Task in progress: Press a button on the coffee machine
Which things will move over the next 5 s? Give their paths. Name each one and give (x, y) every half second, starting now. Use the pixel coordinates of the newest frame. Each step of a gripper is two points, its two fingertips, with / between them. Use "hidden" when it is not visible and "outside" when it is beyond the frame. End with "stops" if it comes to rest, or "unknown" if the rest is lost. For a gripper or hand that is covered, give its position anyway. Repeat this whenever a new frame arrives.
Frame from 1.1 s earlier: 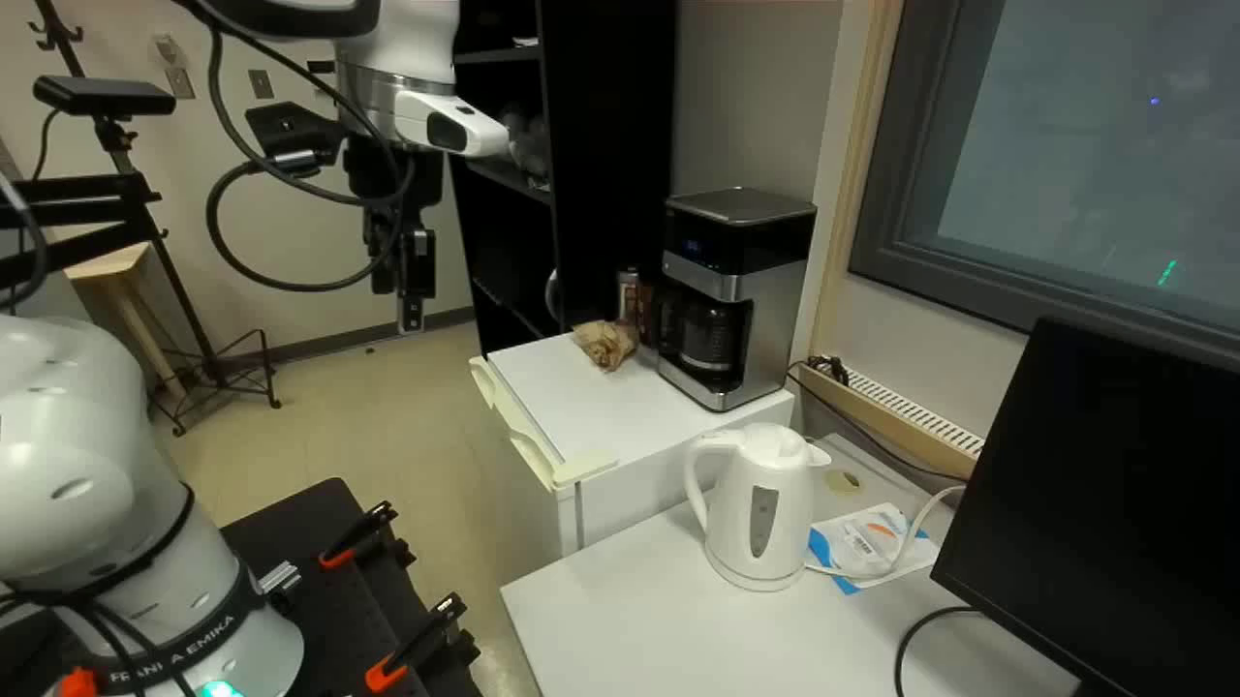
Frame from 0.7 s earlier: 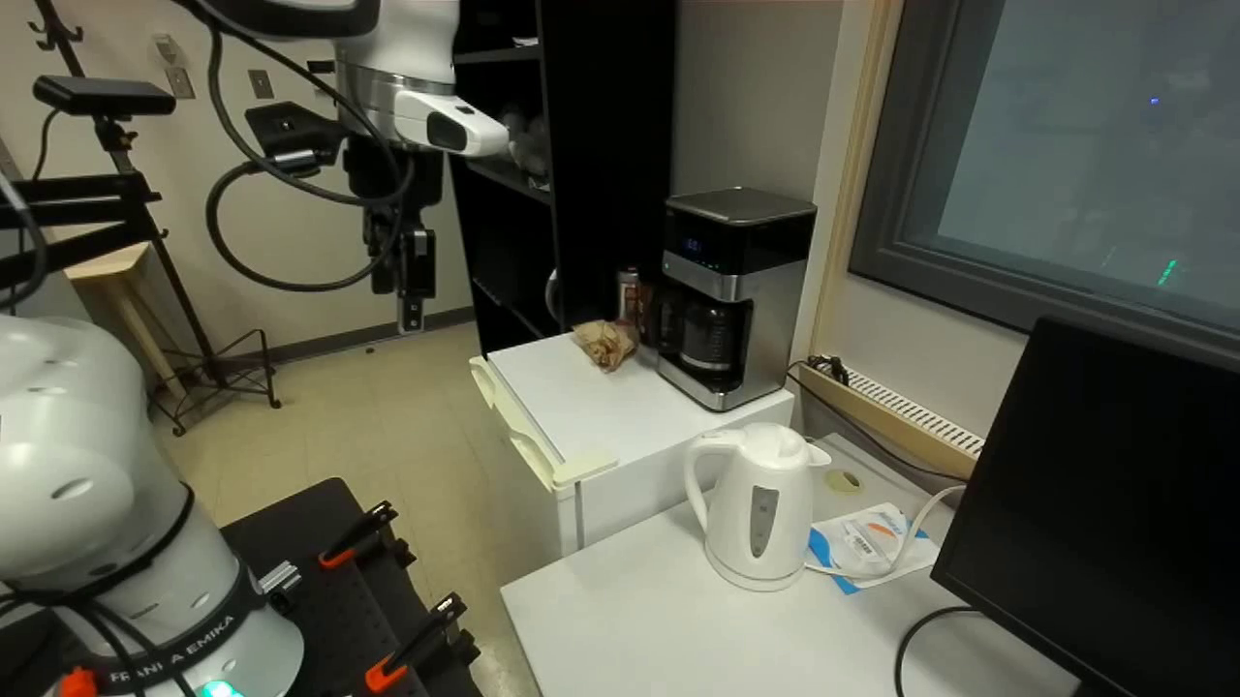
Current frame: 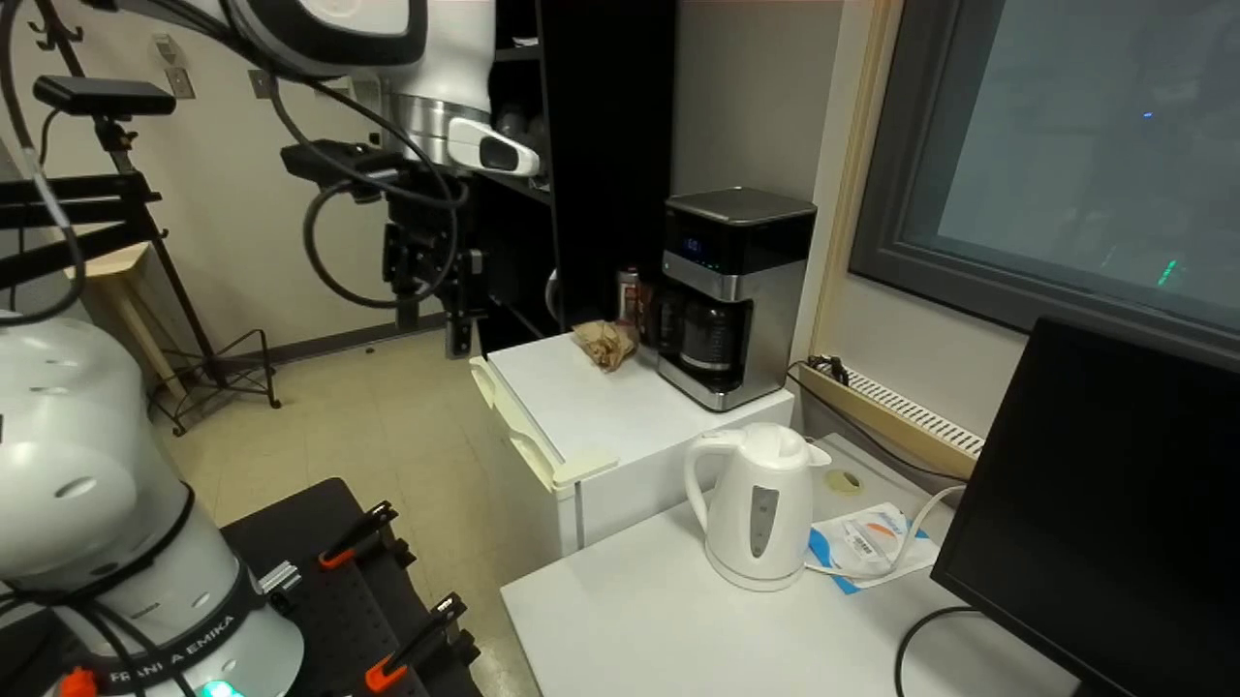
gripper: (461, 357)/(415, 333) (565, 372)/(497, 369) (615, 371)/(576, 382) (651, 351)/(650, 351) (662, 305)/(662, 306) (646, 276)/(646, 277) (647, 281)/(647, 282) (648, 283)/(648, 283) (654, 272)/(654, 272) stops

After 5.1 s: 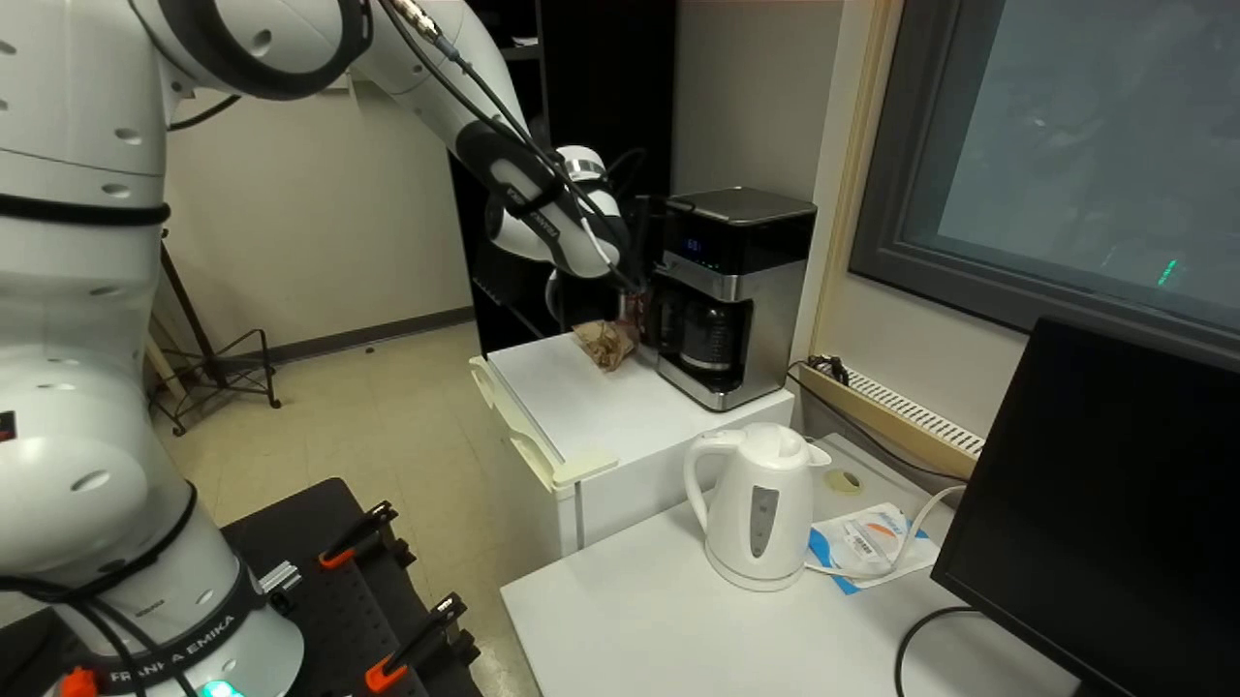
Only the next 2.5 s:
gripper: (663, 272)/(662, 273) (662, 267)/(662, 268) (662, 267)/(662, 268) (660, 264)/(660, 265) (656, 272)/(656, 272) (627, 303)/(626, 304)

